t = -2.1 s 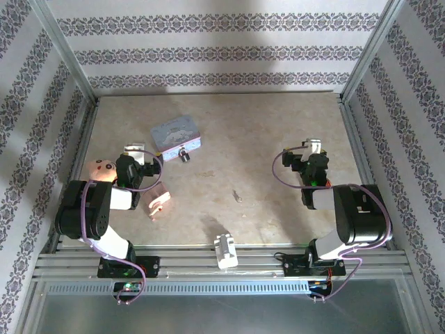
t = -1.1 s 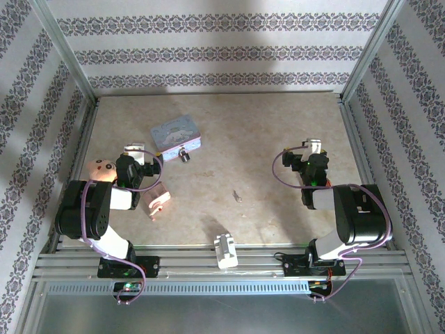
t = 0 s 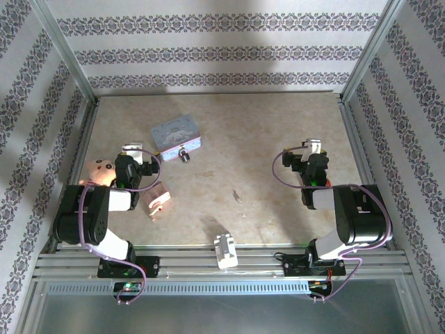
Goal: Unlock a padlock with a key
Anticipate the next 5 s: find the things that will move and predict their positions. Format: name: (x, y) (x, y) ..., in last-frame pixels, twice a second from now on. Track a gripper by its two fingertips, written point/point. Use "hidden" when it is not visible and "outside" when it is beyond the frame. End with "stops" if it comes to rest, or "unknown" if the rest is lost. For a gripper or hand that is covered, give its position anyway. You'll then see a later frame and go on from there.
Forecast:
robot's left gripper: (131, 152)/(155, 152) (122, 145)/(147, 142) (142, 153)/(161, 146) (167, 164)/(186, 160) (169, 163)/(189, 158) (175, 160)/(195, 155) (175, 160)/(195, 154) (176, 160)/(195, 155) (176, 160)/(195, 155) (176, 158)/(195, 152) (177, 152)/(193, 147)
robot's right gripper: (291, 147)/(314, 149) (298, 141)/(323, 145) (275, 149)/(301, 152) (249, 184)/(270, 185) (239, 196)/(253, 198) (235, 201)/(246, 203) (237, 202)/(245, 203) (233, 195)/(240, 197) (234, 196)/(239, 197) (237, 189)/(237, 189) (232, 172)/(232, 172)

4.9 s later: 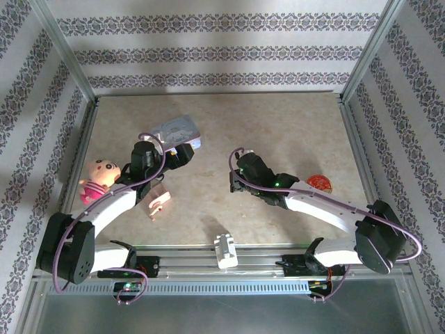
small silver key: hidden hidden (226, 156) (225, 154) (225, 154) (226, 154) (226, 155) (226, 157) (226, 159) (220, 169) (216, 177)
robot's left gripper: (175, 153)/(192, 147) (185, 157)/(198, 158) (210, 159)/(218, 170) (222, 162)/(227, 173) (224, 151)/(230, 162) (227, 154)/(228, 156) (226, 154)/(228, 157) (227, 156)/(227, 156) (226, 163)/(226, 163) (218, 170)/(218, 170) (211, 182)/(211, 182)
robot's right gripper: (232, 174)/(233, 174) (228, 155)/(229, 155) (228, 152)/(228, 152) (228, 149)/(228, 149) (228, 149)/(228, 149) (228, 148)/(228, 149) (228, 148)/(228, 148) (228, 148)/(228, 148) (230, 146)/(238, 148) (231, 157)/(237, 155) (219, 175)/(223, 171)

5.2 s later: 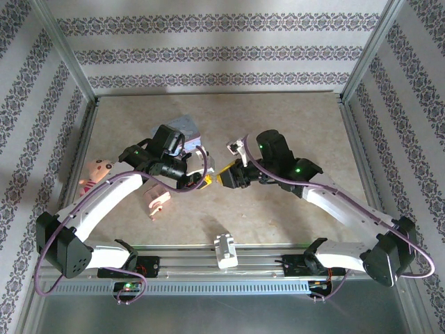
small silver key: (214, 180) (214, 180) (216, 176) (222, 165) (228, 152) (227, 148) (226, 147) (220, 152) (212, 162) (210, 167) (210, 167)
robot's left gripper: (211, 182)/(211, 182) (210, 182)/(210, 182) (210, 179)/(210, 181) (209, 153)/(214, 161) (218, 141)/(221, 143) (222, 142)/(223, 143) (224, 143)/(224, 143) (219, 145)/(219, 146) (209, 161)/(209, 161) stops
robot's right gripper: (216, 176)/(220, 172) (213, 177)/(215, 174) (216, 173)/(216, 173) (232, 161)/(232, 161) (232, 147)/(232, 147) (230, 144)/(230, 144) (229, 143)/(229, 143) (229, 152)/(232, 149) (218, 167)/(221, 160) (209, 171)/(210, 163) (207, 171)/(208, 166)

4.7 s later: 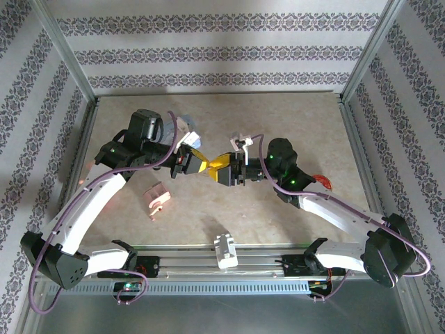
small silver key: (210, 167) (209, 166) (209, 166) (210, 165) (213, 160) (219, 156) (231, 158) (237, 161) stops
robot's left gripper: (208, 164)/(208, 164) (208, 163)/(208, 163) (208, 163)/(208, 163) (208, 162)/(208, 163) (209, 159)/(210, 160) (184, 138)/(203, 148) (168, 151)/(191, 146) (169, 160)/(192, 153) (175, 154)/(192, 148) (179, 152)/(191, 147) (180, 152)/(190, 149)
robot's right gripper: (208, 171)/(210, 164) (206, 172)/(207, 167) (207, 170)/(207, 167) (210, 167)/(211, 165) (212, 165)/(212, 165) (225, 156)/(225, 156) (235, 161)/(235, 161) (240, 163)/(240, 163) stops

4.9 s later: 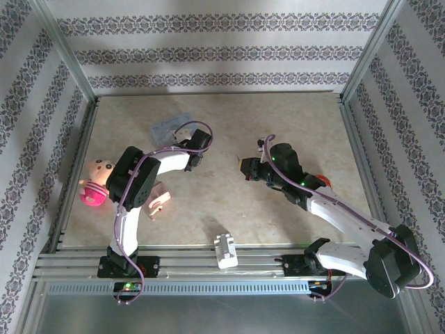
small silver key: (238, 159) (242, 163) (249, 170) (256, 180) (256, 184) (255, 184) (253, 183) (251, 185) (247, 186) (239, 183) (235, 181)
light blue tin box: (176, 135) (179, 135) (196, 140) (220, 150) (223, 150) (224, 147) (224, 145) (225, 144) (222, 147) (219, 152) (219, 153)
robot's left gripper: (180, 152)/(191, 148) (185, 151)/(188, 150) (204, 156)/(209, 156) (219, 171)/(225, 171) (214, 169)/(226, 169) (219, 163)/(229, 164) (219, 162)/(228, 163) (220, 162)/(227, 163) (222, 166)/(228, 164) (220, 173)/(226, 170) (228, 173)/(233, 170)
robot's right gripper: (241, 162)/(241, 162) (241, 161)/(241, 161) (251, 171)/(251, 171) (258, 187)/(258, 187) (258, 187)/(258, 187) (257, 187)/(257, 187) (253, 186)/(254, 186) (252, 185)/(252, 185) (248, 189)/(248, 189) (239, 183)/(239, 183) (236, 183)/(236, 183)

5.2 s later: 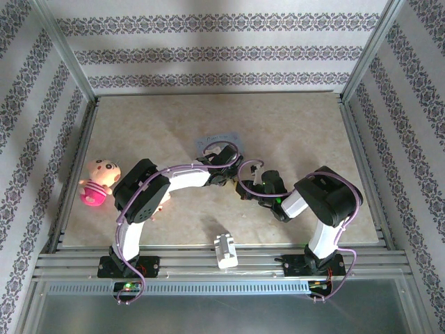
robot's right gripper: (235, 183)/(235, 183) (235, 183)/(235, 183) (235, 184)/(235, 184) (237, 187)/(237, 187) (239, 189)/(239, 189) (241, 189)/(241, 189) (241, 189)/(241, 188) (241, 188)/(241, 188) (240, 187)/(240, 187) (242, 185)/(242, 185) (244, 186)/(244, 186)

